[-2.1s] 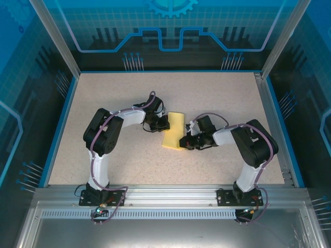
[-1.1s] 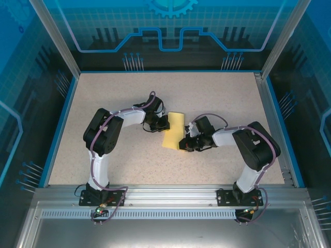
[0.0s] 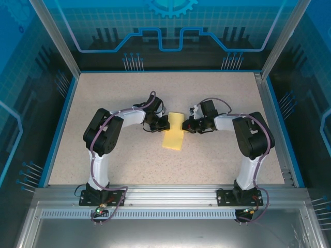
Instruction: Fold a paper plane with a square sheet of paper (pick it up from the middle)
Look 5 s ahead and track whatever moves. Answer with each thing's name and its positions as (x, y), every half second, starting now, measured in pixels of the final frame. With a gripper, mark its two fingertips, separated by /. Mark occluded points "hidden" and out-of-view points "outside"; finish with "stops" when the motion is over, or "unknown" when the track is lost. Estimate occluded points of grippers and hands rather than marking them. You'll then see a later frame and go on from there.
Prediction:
robot's right gripper: (181, 129)/(181, 129) (182, 132)/(182, 132) (181, 126)/(181, 126) (182, 128)/(182, 128) (183, 122)/(183, 122) (183, 122)/(183, 122) (184, 120)/(184, 120) (184, 115)/(184, 115) (186, 118)/(186, 118) (185, 114)/(186, 114) (178, 138)/(178, 138)

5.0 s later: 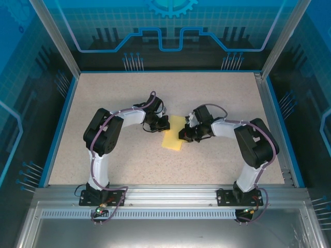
robot's right gripper: (178, 139)/(178, 139) (178, 148)/(178, 148) (182, 148)/(184, 148) (184, 135)/(189, 137) (183, 134)/(187, 136) (183, 136)/(187, 138) (185, 137)/(188, 138) (184, 134)/(188, 136) (185, 139)/(189, 141) stops

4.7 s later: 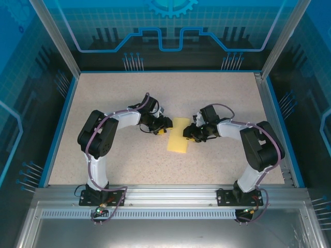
robot's left gripper: (166, 132)/(172, 129) (166, 132)/(172, 129) (165, 139)/(171, 135) (166, 145)/(172, 141) (167, 146)/(172, 142) (170, 143)/(174, 140) (171, 137)/(173, 135) (173, 134)/(174, 133) stops
robot's right gripper: (183, 136)/(187, 138) (184, 138)/(187, 140) (184, 138)/(187, 140) (184, 138)/(188, 140) (184, 138)/(188, 140) (184, 138)/(188, 140) (184, 138)/(188, 140) (177, 138)/(186, 138) (167, 144)/(177, 139) (169, 144)/(177, 140) (172, 143)/(176, 141)

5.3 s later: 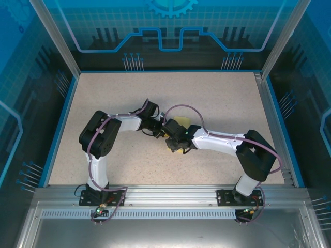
robot's left gripper: (173, 134)/(174, 133) (167, 133)/(173, 128) (169, 141)/(170, 140) (170, 146)/(171, 145) (165, 144)/(166, 143) (164, 144)/(166, 143) (164, 144)/(166, 143) (164, 144)/(167, 143) (164, 144)/(167, 143) (164, 144)/(167, 143) (166, 139)/(166, 139)
robot's right gripper: (173, 142)/(175, 141) (178, 141)/(178, 141) (182, 139)/(182, 139) stops

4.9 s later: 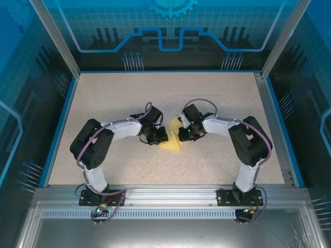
robot's left gripper: (165, 142)/(166, 141) (173, 131)/(173, 131) (175, 132)/(175, 132) (174, 134)/(174, 134) (173, 137)/(173, 137) stops
robot's right gripper: (181, 139)/(181, 139) (181, 139)/(181, 139) (181, 139)/(181, 139) (181, 139)/(181, 139) (181, 139)/(181, 139) (180, 134)/(185, 133) (172, 144)/(172, 144) (173, 146)/(173, 146) (175, 148)/(176, 148) (174, 145)/(175, 145) (175, 147)/(176, 148)

